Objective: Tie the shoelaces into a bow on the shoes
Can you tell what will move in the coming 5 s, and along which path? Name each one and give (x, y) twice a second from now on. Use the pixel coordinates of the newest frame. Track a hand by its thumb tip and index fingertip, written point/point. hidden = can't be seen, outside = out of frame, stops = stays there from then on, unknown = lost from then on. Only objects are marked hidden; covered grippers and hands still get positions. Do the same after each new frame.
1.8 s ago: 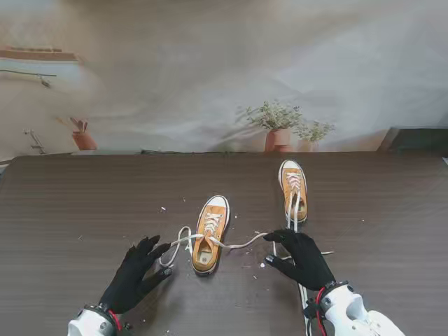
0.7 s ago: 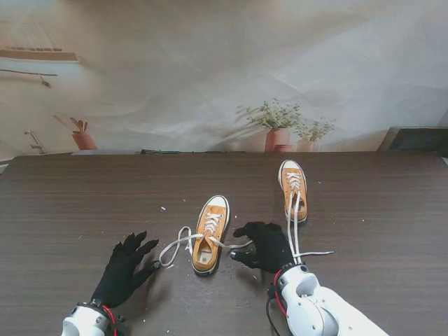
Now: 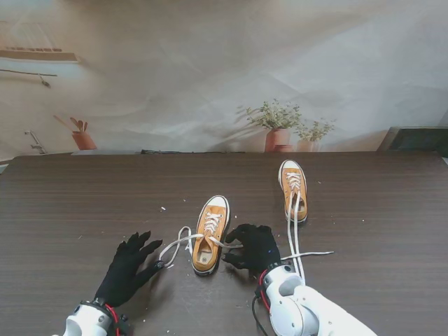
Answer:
left hand: (162, 264)/(162, 242) (163, 264)/(163, 242) (164, 264)/(164, 242) (165, 265)/(165, 242) (167, 265)/(166, 243) (172, 254)/(168, 237) (178, 241)/(174, 224) (185, 234)/(183, 216) (189, 237)/(190, 223) (194, 239)/(195, 226) (183, 230)/(188, 220)
right hand: (223, 257)/(226, 241) (223, 251)/(226, 238) (223, 246)/(226, 235) (223, 240)/(226, 232) (221, 238)/(225, 231) (220, 239)/(223, 231) (220, 241)/(223, 232) (222, 242)/(225, 234) (223, 242)/(225, 235) (223, 243)/(225, 235) (222, 246)/(224, 238)

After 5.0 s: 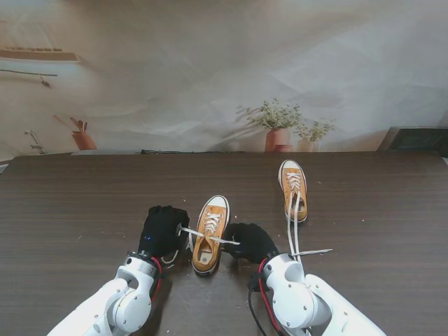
white shoelace: (214, 237) (214, 236) (215, 236) (215, 235) (214, 233) (213, 230) stops
left hand: (183, 230)/(188, 220) (192, 227)/(191, 218) (198, 224)/(193, 216) (197, 222)/(195, 216) (187, 219)/(187, 213) (178, 216)/(180, 211) (192, 223)/(197, 209) (204, 228)/(211, 208) (215, 229)/(214, 213) (217, 227)/(216, 212) (215, 225)/(215, 212)
right hand: (222, 246)/(224, 238) (220, 248)/(223, 239) (218, 250)/(221, 242) (218, 251)/(221, 242) (220, 244)/(223, 236) (223, 238)/(225, 230) (218, 224)/(222, 218) (213, 215)/(218, 208) (206, 217)/(211, 209) (208, 220)/(209, 211) (216, 224)/(213, 212)

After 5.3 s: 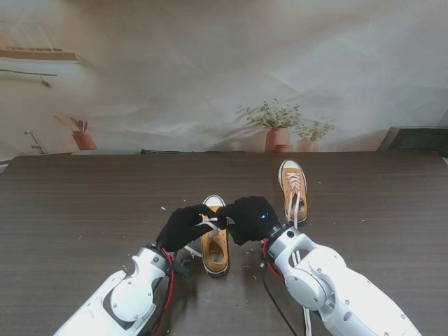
white shoelace: (214, 229) (214, 229) (213, 227) (212, 224) (212, 224) (211, 223) (211, 223) (211, 223) (210, 222) (207, 219) (207, 214)
left hand: (214, 225)/(215, 214) (215, 225)/(214, 216) (216, 228)/(214, 220) (212, 228)/(213, 218) (203, 225)/(204, 209) (192, 225)/(193, 207) (183, 227)/(183, 211) (182, 224)/(183, 209) (181, 218)/(183, 203) (185, 202)/(187, 188) (200, 181)/(203, 166)
right hand: (221, 225)/(217, 213) (230, 221)/(219, 213) (230, 225)/(215, 203) (230, 225)/(211, 193) (232, 225)/(214, 190) (233, 223)/(220, 187) (230, 218)/(227, 184) (225, 219)/(226, 187) (218, 216)/(227, 186) (216, 215)/(216, 196) (212, 213)/(212, 205)

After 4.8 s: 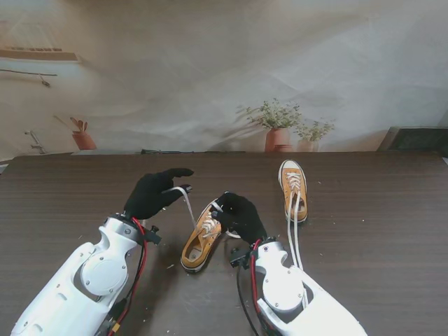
white shoelace: (206, 217) (209, 209) (215, 208) (219, 210) (218, 215) (216, 216) (209, 211) (199, 218) (203, 211) (211, 205) (218, 204)
left hand: (190, 188)/(193, 172) (218, 170)/(221, 154) (243, 167)/(246, 151) (260, 180)/(265, 159) (248, 195)/(263, 172) (232, 204)/(253, 182) (206, 171)/(212, 154) (185, 182)/(191, 176) (204, 167)/(209, 162) (232, 154)/(238, 148) (254, 153)/(260, 144)
right hand: (213, 213)/(214, 204) (211, 213)/(211, 205) (207, 219)/(209, 203) (203, 222)/(207, 205) (202, 224)/(205, 210) (202, 225)/(203, 212) (206, 220)/(203, 213) (206, 218)/(202, 213) (211, 212)/(208, 203) (208, 212)/(207, 198) (207, 214)/(207, 199)

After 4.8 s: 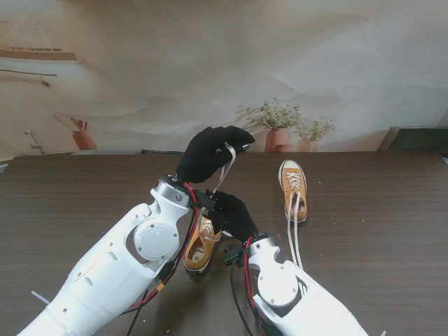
white shoelace: (216, 202) (220, 207) (216, 211) (212, 213) (209, 215) (207, 217) (207, 216) (212, 213) (219, 211) stops
left hand: (248, 146)/(254, 141) (264, 162)/(270, 150) (255, 171)/(260, 158) (245, 176)/(250, 163) (239, 179)/(245, 166) (233, 183)/(239, 169) (233, 180)/(240, 164) (244, 174)/(252, 155) (261, 174)/(270, 155) (270, 170)/(278, 152) (255, 168)/(262, 151)
right hand: (206, 212)/(206, 195) (208, 217)/(208, 203) (205, 220)/(205, 209) (204, 221)/(201, 212) (207, 219)/(202, 213) (210, 217)/(205, 210) (213, 214)/(206, 204) (210, 217)/(205, 199) (203, 229)/(204, 198) (200, 231)/(208, 197) (200, 229)/(206, 207)

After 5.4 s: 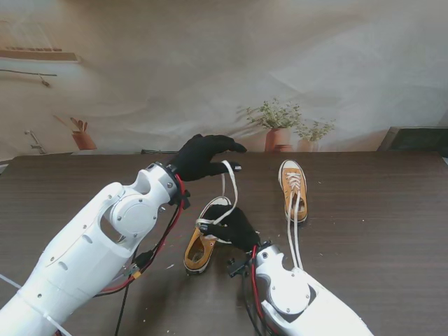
white shoelace: (218, 209) (212, 213) (211, 216) (212, 220) (213, 225) (212, 225) (210, 224) (206, 221) (205, 222) (205, 224) (206, 225)
left hand: (240, 167)/(246, 150) (210, 180)/(215, 162) (189, 189)/(193, 174) (176, 188)/(178, 170) (179, 208)/(183, 188) (190, 234)/(196, 212) (195, 227)/(197, 211) (180, 218)/(182, 212) (180, 242)/(180, 232) (187, 252)/(188, 234) (188, 253)/(190, 228)
right hand: (201, 227)/(204, 216) (204, 223)/(207, 213) (204, 223)/(208, 213) (204, 223)/(207, 214) (202, 224)/(205, 215) (199, 225)/(201, 215) (196, 226)/(198, 215) (201, 220)/(204, 211) (199, 215)/(201, 207) (198, 217)/(200, 208) (197, 221)/(198, 211)

